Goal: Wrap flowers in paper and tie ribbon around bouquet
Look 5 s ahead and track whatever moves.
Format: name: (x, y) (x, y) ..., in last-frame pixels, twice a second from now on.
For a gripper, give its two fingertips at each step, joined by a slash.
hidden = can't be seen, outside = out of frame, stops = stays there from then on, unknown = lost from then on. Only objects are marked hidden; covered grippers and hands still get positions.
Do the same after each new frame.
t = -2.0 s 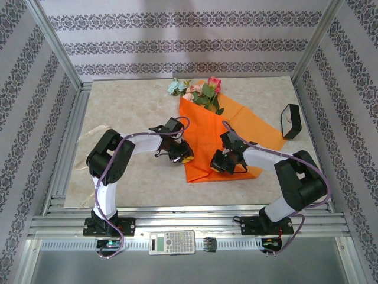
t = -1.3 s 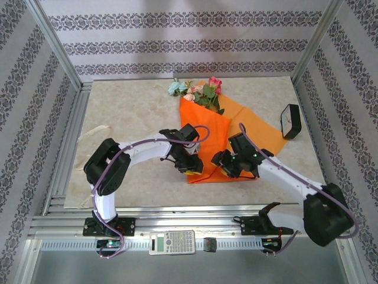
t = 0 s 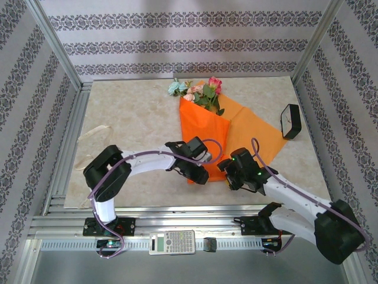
orange wrapping paper: (225, 138) (225, 138) (224, 138) (217, 135) (206, 130) (204, 130) (199, 130) (194, 131) (197, 134) stops
robot's left gripper: (199, 178)/(204, 181) (206, 166)/(211, 166) (213, 171)/(217, 171) (212, 174)/(214, 174) (210, 172)/(212, 172) (196, 154)/(198, 153) (188, 160)/(188, 160) (173, 140)/(174, 139) (186, 147)/(186, 147) (184, 153)/(184, 152) (184, 153)/(184, 152)
robot's right gripper: (219, 168)/(226, 180) (245, 168)/(251, 181) (249, 172)/(253, 181) (237, 154)/(237, 154) (211, 152)/(211, 152) (209, 155)/(209, 155) (191, 158)/(191, 158) (183, 167)/(184, 167) (180, 167)/(185, 168) (204, 161)/(213, 164) (207, 171)/(207, 171)

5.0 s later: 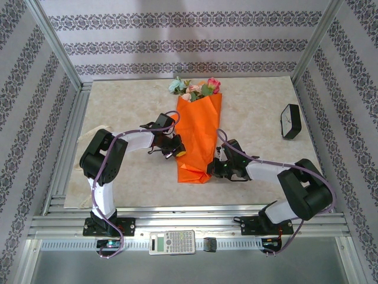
orange wrapping paper: (197, 134) (197, 133) (197, 132) (195, 131) (192, 130) (191, 129) stops
bunch of artificial flowers: (196, 105) (195, 104) (194, 102) (193, 102) (193, 101) (192, 101) (191, 100) stops
robot's left gripper: (184, 153)/(184, 153) (183, 155)/(183, 155) (184, 151)/(184, 151) (198, 159)/(200, 159) (191, 172)/(191, 171) (191, 171)/(191, 171) (192, 170)/(192, 170) (192, 170)/(192, 170) (192, 169)/(192, 169) (194, 168)/(194, 168) (195, 167)/(195, 167)
robot's right gripper: (207, 171)/(207, 171) (205, 156)/(211, 158) (205, 141)/(210, 144) (207, 141)/(207, 141) (206, 132)/(211, 135) (208, 129)/(212, 132) (209, 116)/(213, 120) (210, 104)/(214, 108) (212, 92)/(214, 95) (217, 105)/(222, 113) (205, 159)/(209, 162)

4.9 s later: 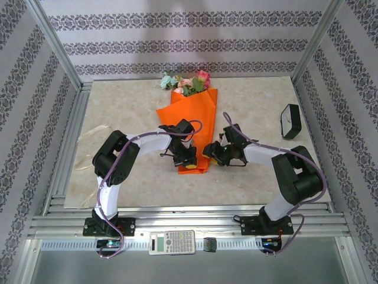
cream ribbon: (94, 159) (94, 159) (94, 159) (94, 159) (94, 159) (97, 159) (126, 145) (155, 131) (177, 123) (188, 123) (190, 123)
robot's left gripper: (195, 167)/(195, 166) (195, 166)/(195, 166) (195, 166)/(195, 166) (189, 156)/(197, 153) (127, 133)/(138, 128) (102, 135)/(114, 131) (141, 104)/(141, 104) (234, 112)/(234, 112) (229, 123)/(240, 116) (178, 112)/(186, 102) (179, 118)/(186, 108)
robot's right gripper: (203, 154)/(210, 159) (204, 161)/(211, 166) (207, 171)/(207, 171) (209, 165)/(216, 170) (205, 147)/(213, 150) (198, 145)/(206, 147) (202, 142)/(209, 145) (232, 134)/(238, 138) (239, 149)/(245, 155) (213, 120)/(215, 130) (209, 118)/(209, 127)

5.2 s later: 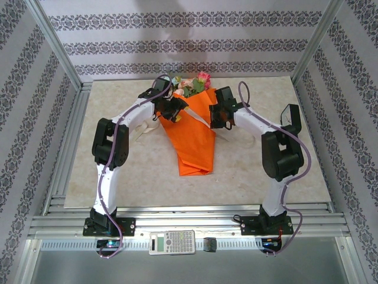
cream ribbon: (190, 123) (189, 124) (188, 124) (183, 130) (179, 136) (179, 144) (183, 154) (187, 162) (189, 164) stops
robot's left gripper: (180, 117)/(186, 109) (182, 120)/(187, 113) (180, 121)/(188, 111) (179, 123)/(187, 114) (171, 126)/(176, 119) (158, 129)/(161, 127) (175, 162)/(175, 162) (172, 172)/(172, 172) (166, 172)/(170, 168) (168, 166)/(171, 161) (169, 165)/(169, 165)
robot's right gripper: (211, 113)/(211, 123) (206, 119)/(206, 129) (203, 122)/(203, 122) (202, 129)/(202, 129) (205, 146)/(205, 146) (215, 161)/(215, 161) (235, 177)/(235, 177) (236, 169)/(243, 172) (209, 160)/(221, 165) (201, 160)/(208, 164) (201, 151)/(201, 151)

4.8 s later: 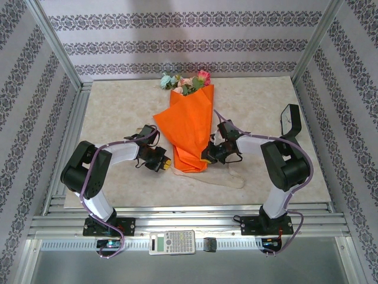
orange wrapping paper: (188, 125) (190, 130) (192, 134) stops
bunch of artificial flowers: (187, 98) (190, 101) (192, 105) stops
cream ribbon: (193, 168) (187, 162) (182, 156) (179, 153) (179, 149) (180, 142) (182, 137) (186, 140) (190, 144) stops
robot's left gripper: (169, 165)/(170, 164) (172, 161)/(172, 161) (168, 135)/(168, 135) (159, 142)/(163, 132) (169, 139)/(174, 132) (191, 163)/(196, 160) (186, 165)/(190, 163) (184, 161)/(190, 157) (154, 142)/(161, 135) (152, 146)/(156, 139) (152, 144)/(152, 144)
robot's right gripper: (201, 160)/(201, 160) (200, 143)/(200, 143) (199, 163)/(200, 163) (207, 157)/(218, 165) (223, 178)/(231, 188) (222, 180)/(222, 182) (243, 110)/(243, 110) (258, 116)/(258, 116) (251, 123)/(251, 123) (248, 120)/(249, 120) (248, 118)/(248, 118)

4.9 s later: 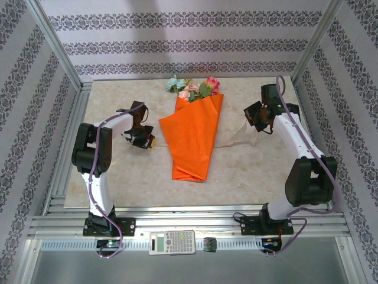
cream ribbon: (190, 143) (189, 134) (188, 133) (187, 133) (187, 133) (187, 133) (187, 133) (187, 133) (187, 133) (192, 131) (204, 124)
robot's left gripper: (152, 145)/(152, 145) (153, 124)/(153, 124) (145, 135)/(150, 125) (124, 142)/(135, 138) (130, 138)/(130, 138) (140, 103)/(147, 98) (124, 131)/(138, 130) (126, 136)/(135, 136) (131, 139)/(131, 139) (163, 113)/(163, 113) (217, 97)/(217, 97)
robot's right gripper: (248, 118)/(248, 118) (246, 107)/(246, 107) (247, 111)/(247, 111) (244, 112)/(244, 112) (243, 111)/(244, 112) (243, 116)/(243, 116) (241, 116)/(241, 116) (241, 116)/(241, 116) (241, 116)/(241, 116) (240, 116)/(241, 116) (241, 122)/(241, 122)

